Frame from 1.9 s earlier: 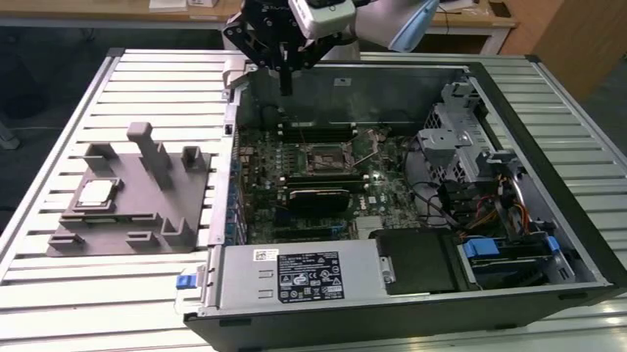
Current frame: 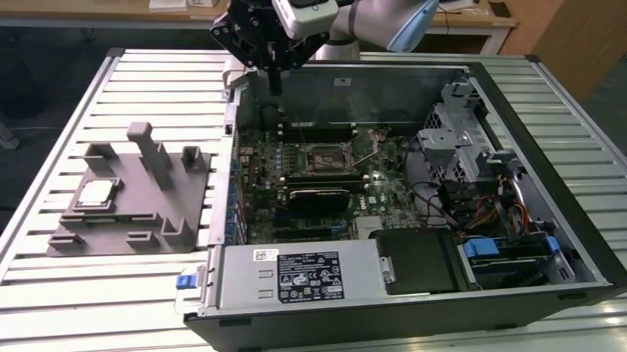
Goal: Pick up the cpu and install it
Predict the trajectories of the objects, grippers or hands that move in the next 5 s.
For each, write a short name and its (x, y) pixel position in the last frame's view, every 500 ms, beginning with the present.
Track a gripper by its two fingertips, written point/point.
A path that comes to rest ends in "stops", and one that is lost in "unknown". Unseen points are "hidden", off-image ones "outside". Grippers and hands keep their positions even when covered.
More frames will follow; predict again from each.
gripper: (278, 98)/(277, 98) (273, 98)/(273, 98) (267, 98)/(267, 98) (261, 98)/(261, 98) (254, 98)/(253, 98) (246, 98)/(246, 98) (239, 98)/(238, 98) (232, 98)/(232, 98) (225, 98)/(225, 98) (218, 98)/(218, 98) (211, 99)/(211, 99)

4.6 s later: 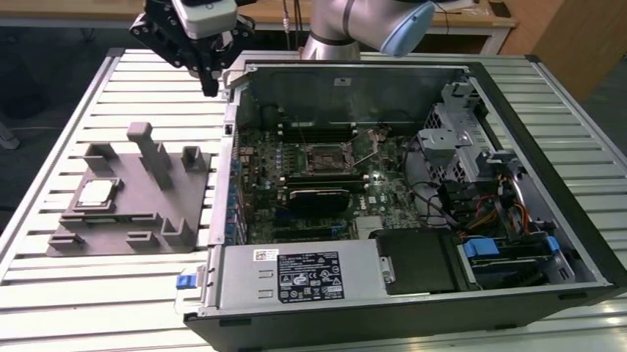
gripper: (217, 99)/(216, 99) (210, 99)/(209, 99) (202, 99)/(202, 99) (194, 99)/(194, 99) (186, 100)/(185, 100) (177, 100)/(176, 100) (168, 100)/(167, 100) (159, 101)/(159, 101) (150, 101)/(150, 101) (142, 101)/(142, 101) (134, 102)/(134, 102)

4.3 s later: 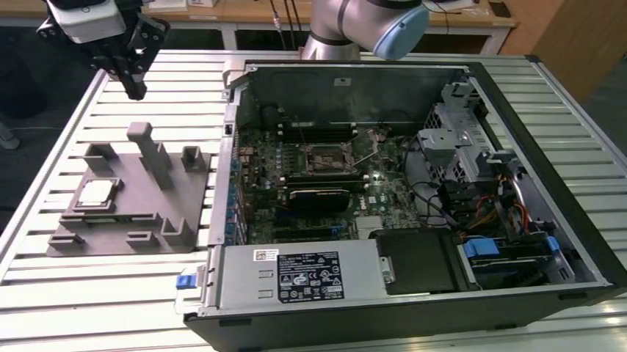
gripper: (145, 101)/(145, 101) (138, 102)/(137, 102) (130, 102)/(130, 102) (124, 103)/(124, 103) (121, 106)/(121, 106) (118, 108)/(117, 108) (114, 111)/(114, 111) (112, 114)/(111, 114) (108, 118)/(108, 118) (105, 121)/(105, 121) (102, 124)/(101, 124)

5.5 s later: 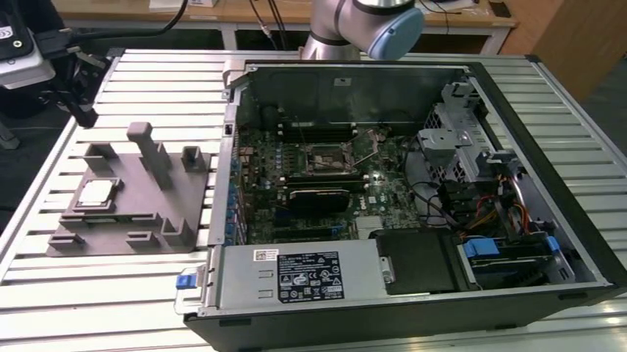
gripper: (97, 127)/(96, 127) (93, 129)/(93, 129) (92, 133)/(91, 133) (91, 136)/(91, 136) (90, 139)/(90, 139) stops

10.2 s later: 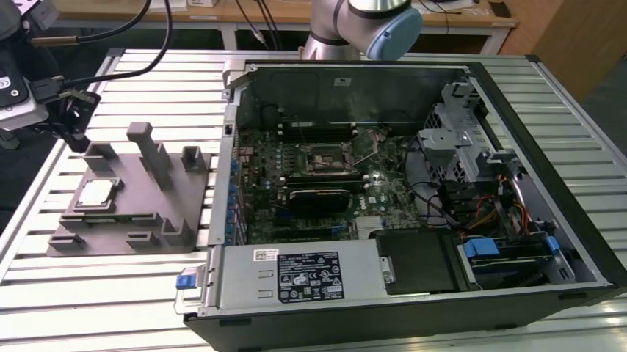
gripper: (89, 151)/(89, 151) (89, 153)/(89, 152) (89, 154)/(89, 154) (89, 155)/(89, 155) (89, 156)/(89, 156) (89, 157)/(89, 157) (89, 158)/(89, 158) (90, 160)/(89, 160) (90, 162)/(89, 162) stops

